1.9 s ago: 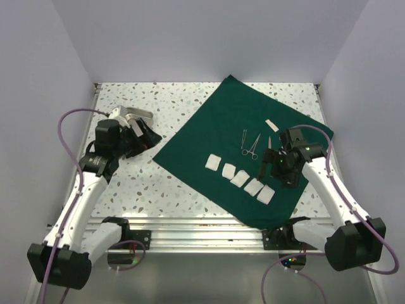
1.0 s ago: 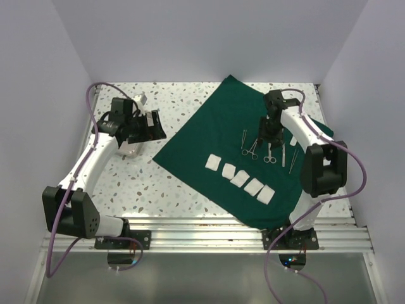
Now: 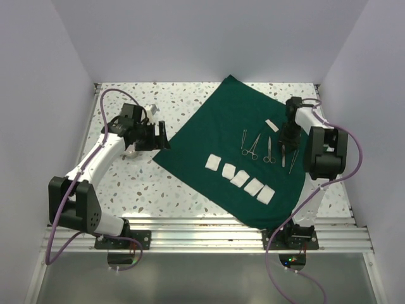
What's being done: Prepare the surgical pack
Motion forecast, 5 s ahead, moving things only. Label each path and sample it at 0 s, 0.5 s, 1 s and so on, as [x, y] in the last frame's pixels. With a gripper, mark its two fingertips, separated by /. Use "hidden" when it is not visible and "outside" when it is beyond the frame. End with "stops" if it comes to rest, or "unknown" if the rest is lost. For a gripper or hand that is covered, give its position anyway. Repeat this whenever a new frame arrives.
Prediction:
flat steel scalpel handle: [283, 156] [282, 156] [270, 142] [227, 155] [214, 159] [211, 158] hidden [125, 131] [128, 138] stops
robot's left gripper: [153, 149]/[170, 148] [156, 149]/[170, 148] [175, 148]/[189, 147] [195, 152]/[205, 150] [209, 159]/[217, 158] [215, 158]/[215, 158] [156, 133]/[156, 133] [123, 131]/[123, 131] [129, 137]/[131, 137] [125, 136]/[134, 136] [126, 134]/[136, 133]
robot's right gripper: [281, 151]/[288, 153] [283, 153]/[284, 153] [271, 137]/[272, 137] [219, 153]/[219, 153] [213, 154]/[213, 155] [213, 153]/[213, 154] [232, 141]/[244, 146] [234, 148]/[246, 152] [246, 141]/[254, 143] [242, 138]/[248, 140] [242, 142]/[244, 142]

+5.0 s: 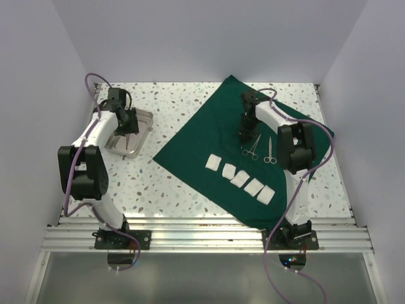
short steel tweezers: [243, 139] [230, 130] [197, 135] [189, 137] [176, 137] [147, 138] [134, 139] [130, 137] [129, 136] [129, 136] hidden
ring-handled steel forceps: [252, 148] [252, 148] [252, 148] [252, 148] [252, 148] [252, 148] [252, 148] [252, 148] [254, 148] [252, 146] [240, 139]
robot's left gripper: [126, 135]/[137, 133] [164, 130]/[175, 127] [185, 130]/[190, 126] [188, 125]/[189, 123] [178, 114]/[178, 114] [138, 119]/[138, 119] [135, 135]/[135, 135] [132, 135]/[139, 135] [139, 123]/[145, 123] [163, 118]/[172, 117] [199, 128]/[205, 126]
robot's right gripper: [243, 142]/[244, 142] [230, 134]/[230, 134] [197, 139]/[197, 139] [189, 141]/[189, 141] [187, 132]/[197, 135] [230, 139]/[242, 143] [252, 142]/[258, 143] [253, 146]/[258, 147] [254, 147]/[256, 148] [255, 145]/[257, 145] [236, 135]/[238, 136]

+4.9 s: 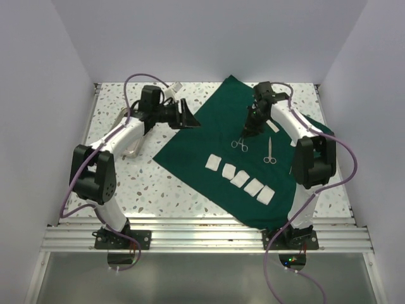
ring-handled steel forceps: [242, 139] [222, 139] [221, 137] hidden hidden [130, 136] [129, 135] [129, 135] [129, 135] hidden hidden
steel scissors: [270, 151] [270, 151] [270, 151] [270, 151] [270, 151] [270, 151] [270, 151] [270, 151] [270, 151] [257, 146] [239, 139]
robot's left gripper: [194, 126]/[201, 125] [210, 137]/[216, 137] [216, 146]/[216, 146] [173, 129]/[173, 129] [130, 141]/[130, 141] [128, 141]/[133, 143] [133, 137]/[142, 138] [150, 127]/[159, 127] [156, 124]/[166, 124] [157, 125]/[168, 124] [183, 129]/[193, 128]
robot's right gripper: [241, 136]/[243, 137] [222, 136]/[224, 136] [221, 132]/[223, 133] [227, 122]/[239, 126] [239, 129]/[251, 132] [242, 135]/[255, 139] [261, 139]/[270, 142] [266, 142]/[276, 144] [267, 146]/[272, 148] [270, 147]/[271, 147] [256, 137]/[257, 137]

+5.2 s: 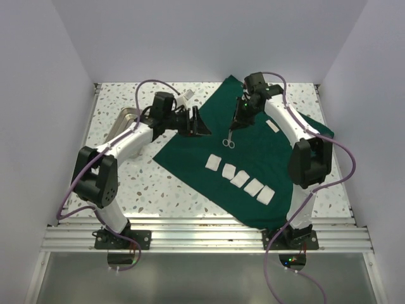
steel scissors: [230, 135] [214, 127] [199, 119] hidden hidden [134, 139] [132, 138] [132, 138] hidden hidden hidden
long steel tweezers: hidden hidden hidden [294, 161] [294, 161] [294, 161] [294, 161] [285, 157] [258, 143] [231, 129] [207, 124]
robot's left gripper: [202, 134]/[211, 133] [213, 139]/[221, 138] [208, 132]/[208, 132] [134, 134]/[134, 134] [124, 141]/[128, 142] [126, 136]/[141, 137] [143, 132]/[157, 133] [144, 130]/[160, 130] [151, 133]/[167, 132] [185, 138]/[196, 136] [195, 141]/[203, 139]
robot's right gripper: [231, 128]/[233, 128] [225, 125]/[226, 125] [221, 119]/[232, 124] [252, 121]/[264, 127] [274, 137]/[286, 144] [289, 148]/[300, 152] [293, 160]/[297, 162] [291, 164]/[294, 166] [290, 161]/[290, 161] [228, 132]/[228, 132] [205, 129]/[205, 129]

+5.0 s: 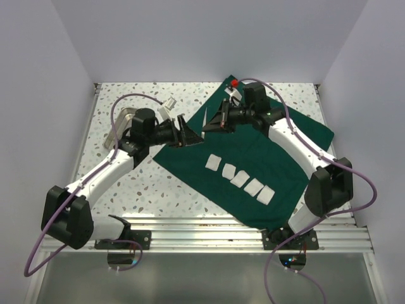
steel scissors: hidden hidden hidden [132, 138] [132, 137] [133, 132] [134, 129] [134, 129] [134, 129] [134, 129] hidden
long steel tweezers: [204, 123] [194, 121] [178, 115] hidden [139, 139] [138, 137] [138, 136] [138, 136] [139, 135] [140, 135] hidden
robot's left gripper: [195, 141]/[203, 140] [202, 139]/[202, 139] [149, 130]/[149, 130] [132, 140]/[132, 140] [136, 142]/[136, 142] [135, 133]/[135, 133] [133, 133]/[133, 133] [137, 137]/[137, 137] [135, 136]/[142, 136] [131, 122]/[141, 121] [161, 137]/[170, 137]
robot's right gripper: [204, 129]/[204, 129] [201, 131]/[201, 131] [223, 122]/[236, 130] [226, 130]/[240, 137] [226, 134]/[239, 141] [226, 136]/[240, 143] [226, 138]/[240, 145] [226, 138]/[240, 146] [226, 140]/[240, 148] [231, 146]/[246, 152] [258, 182]/[269, 188]

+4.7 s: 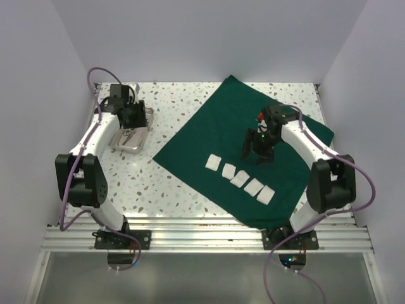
white gauze pad: [266, 194] [266, 194] [266, 194] [266, 194] [266, 194] [266, 194] [267, 188] [261, 183] [262, 191] stops
robot's left gripper: [138, 126]/[148, 125] [172, 141]/[181, 141] [174, 141]/[183, 141] stops
robot's right gripper: [241, 160]/[255, 165] [266, 192]/[273, 197] [268, 190]/[275, 195] [267, 189]/[275, 195] [267, 190]/[274, 195] [268, 191]/[273, 195] [274, 184]/[274, 184] [266, 182]/[266, 182] [262, 185]/[274, 192] [269, 172]/[273, 174] [266, 169]/[266, 169]

